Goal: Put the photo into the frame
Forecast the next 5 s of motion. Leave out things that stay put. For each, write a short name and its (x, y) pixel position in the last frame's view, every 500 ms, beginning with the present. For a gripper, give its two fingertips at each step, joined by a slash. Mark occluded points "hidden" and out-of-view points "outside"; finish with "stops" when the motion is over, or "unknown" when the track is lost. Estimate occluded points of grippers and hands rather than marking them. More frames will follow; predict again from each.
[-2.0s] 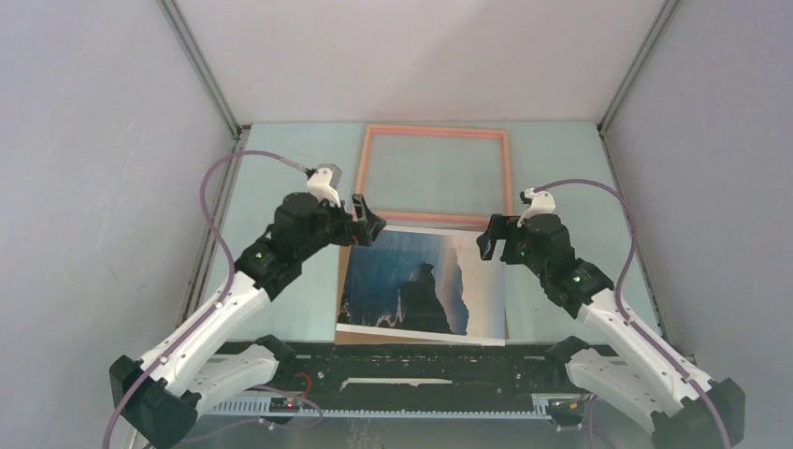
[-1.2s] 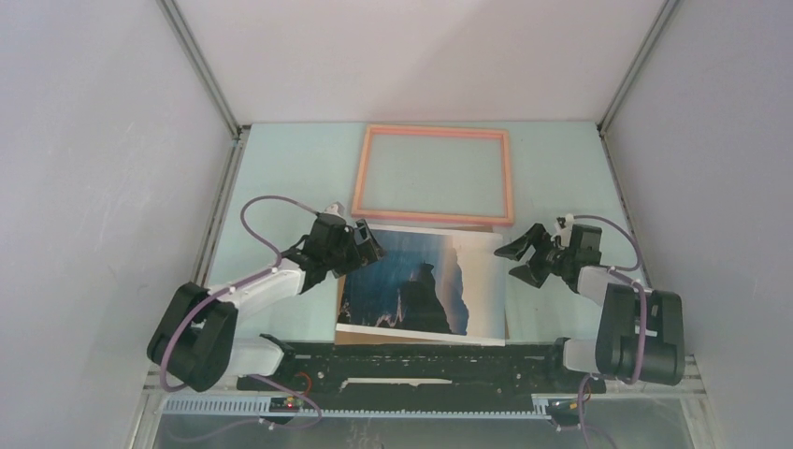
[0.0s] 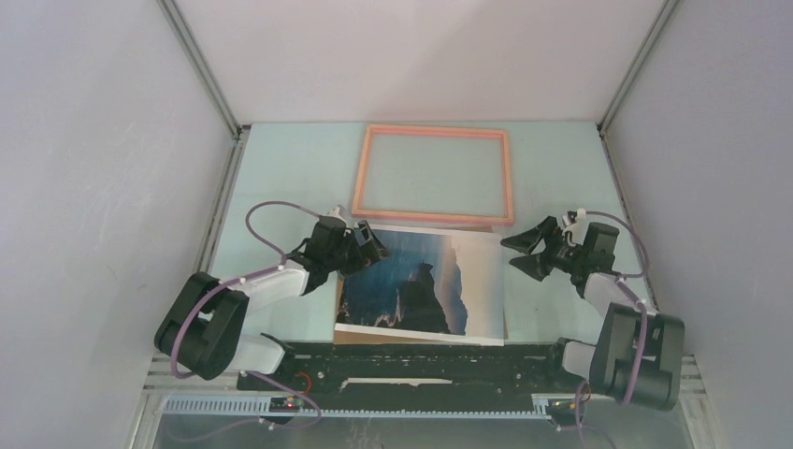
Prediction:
clear glazing sheet: (424, 278) (424, 276) (424, 274) (423, 267) (424, 251) (424, 245) (423, 248) (423, 225) (424, 183) (426, 165) (429, 156)
robot's left gripper: (364, 266)/(389, 253) (366, 267)/(390, 254) (365, 267)/(391, 256) (343, 251)/(369, 239) (344, 252)/(369, 237) (358, 253)/(380, 237) (362, 252)/(383, 236) (362, 251)/(384, 236) (328, 168)/(350, 149) (331, 146)/(355, 127) (335, 162)/(359, 145)
robot's right gripper: (502, 241)/(509, 259) (495, 244)/(499, 259) (484, 261)/(484, 261) (489, 245)/(489, 245) (505, 213)/(505, 213) (499, 218)/(501, 222) (486, 225)/(490, 236) (489, 220)/(489, 220) (487, 173)/(487, 173) (487, 132)/(487, 132) (488, 142)/(488, 142)

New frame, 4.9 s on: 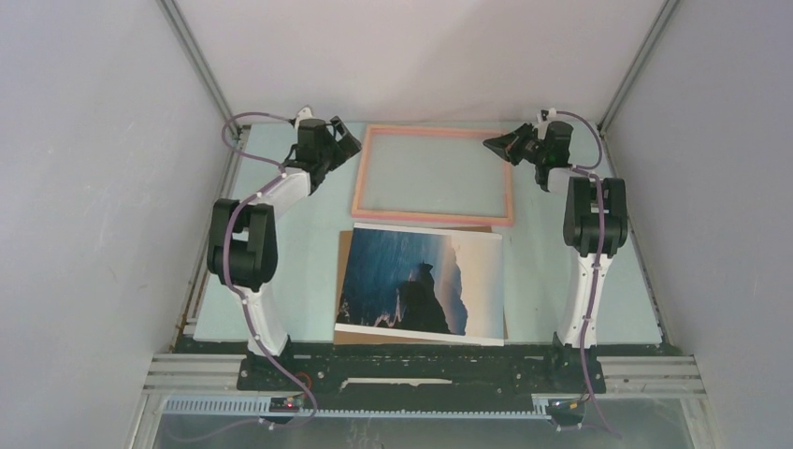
robot's left gripper: (333, 160)/(357, 143) (339, 166)/(362, 149) (339, 166)/(363, 149) (339, 164)/(362, 147) (339, 163)/(362, 146) (340, 163)/(363, 146) (344, 172)/(365, 154) (349, 174)/(368, 155) (348, 173)/(367, 153) (353, 180)/(369, 158) (353, 179)/(368, 157)

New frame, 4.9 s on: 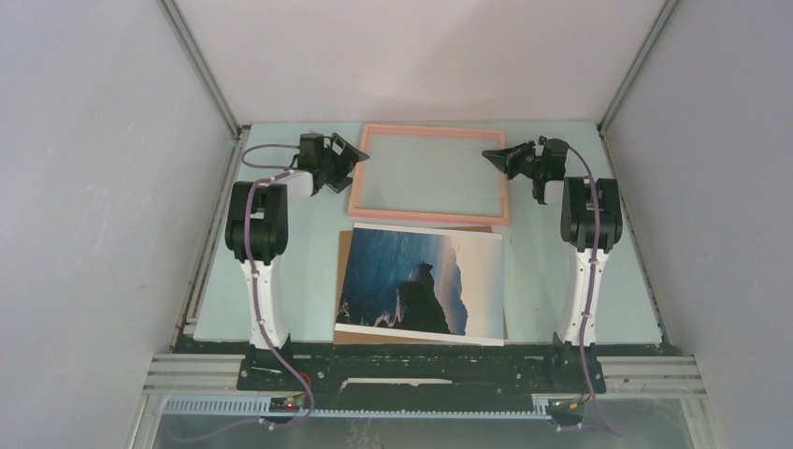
robot's right gripper: (484, 152)/(484, 152) (480, 166)/(482, 173) (477, 167)/(477, 167) (477, 154)/(477, 154) (476, 147)/(476, 147) (474, 150)/(474, 150) (474, 163)/(474, 163) (476, 160)/(476, 160) (474, 159)/(474, 159) (472, 163)/(476, 173) (473, 157)/(493, 173)

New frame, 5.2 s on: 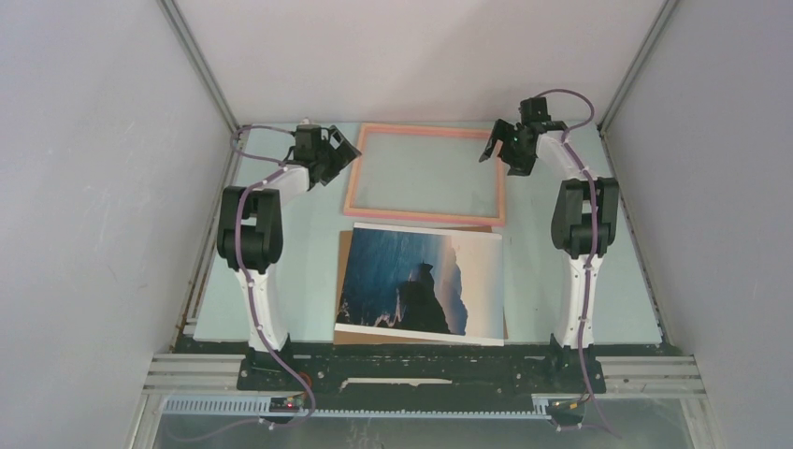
coastal landscape photo: (423, 283) (423, 283) (423, 283) (423, 283) (422, 283) (421, 281) (420, 280) (427, 254) (422, 199) (418, 174) (418, 184)
robot's left gripper: (338, 172)/(359, 154) (335, 164)/(361, 149) (364, 230)/(393, 221) (384, 273)/(411, 263) (385, 273)/(411, 261) (385, 272)/(411, 261) (386, 272)/(413, 262) (380, 272)/(408, 265) (352, 238)/(381, 228) (330, 226)/(357, 212) (319, 221)/(346, 206)
robot's right gripper: (483, 160)/(508, 172) (472, 158)/(500, 165) (458, 240)/(485, 246) (500, 250)/(519, 268) (490, 247)/(504, 263) (485, 246)/(495, 257) (476, 253)/(480, 255) (477, 234)/(477, 234) (462, 180)/(462, 180) (438, 137)/(438, 137) (445, 214)/(445, 214)

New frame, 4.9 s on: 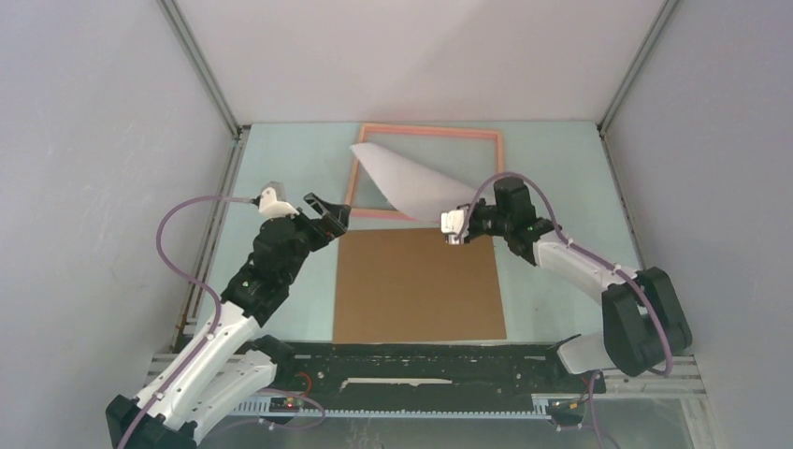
coastal landscape photo: (419, 185) (410, 190) (407, 216) (412, 232) (415, 219) (417, 201) (424, 209) (429, 215) (429, 215) (427, 213) (432, 199)
robot's left gripper: (319, 221)/(346, 206) (313, 212)/(340, 196) (293, 218)/(321, 203) (323, 223)/(352, 209) (340, 223)/(366, 211) (345, 220)/(371, 208) (350, 214)/(375, 201) (350, 213)/(374, 200) (349, 208)/(373, 196) (354, 198)/(378, 185) (353, 193)/(376, 179)
robot's right gripper: (446, 213)/(446, 213) (434, 162)/(434, 162) (423, 235)/(423, 235) (440, 267)/(440, 267) (447, 253)/(447, 253) (448, 220)/(448, 217) (453, 258)/(453, 224) (452, 254)/(472, 233) (499, 221)/(507, 238) (496, 216)/(496, 226) (495, 204)/(495, 204)

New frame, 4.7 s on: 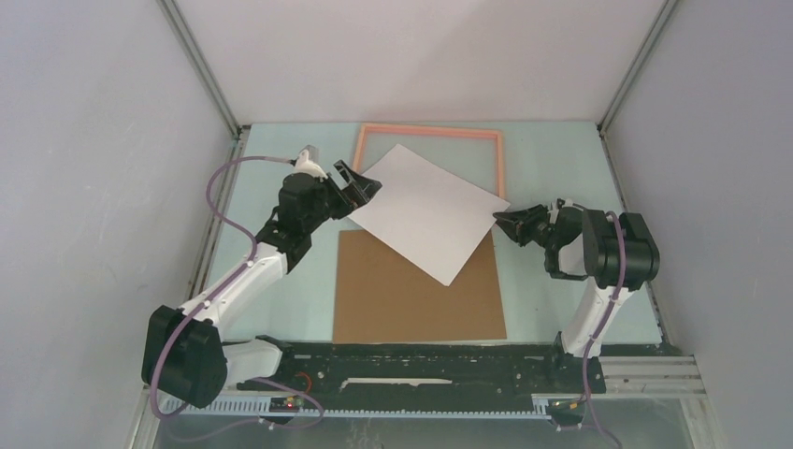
coastal landscape photo: (425, 212) (437, 188) (444, 178) (444, 181) (444, 181) (443, 176) (442, 169) (431, 170) (425, 171) stops
robot's left gripper: (355, 197)/(378, 183) (347, 176)/(370, 161) (334, 142)/(357, 122) (330, 151)/(354, 134) (326, 147)/(350, 130) (324, 148)/(347, 130) (324, 148)/(348, 130) (324, 146)/(348, 129) (324, 146)/(348, 128) (325, 153)/(348, 135) (331, 213)/(357, 195)
robot's right gripper: (496, 213)/(496, 216) (502, 184)/(502, 184) (516, 139)/(516, 139) (510, 177)/(518, 187) (509, 180)/(511, 187) (508, 174)/(508, 174) (504, 145)/(504, 145) (487, 159)/(487, 159) (486, 160)/(488, 162) (508, 149)/(535, 160) (441, 240)/(469, 246)

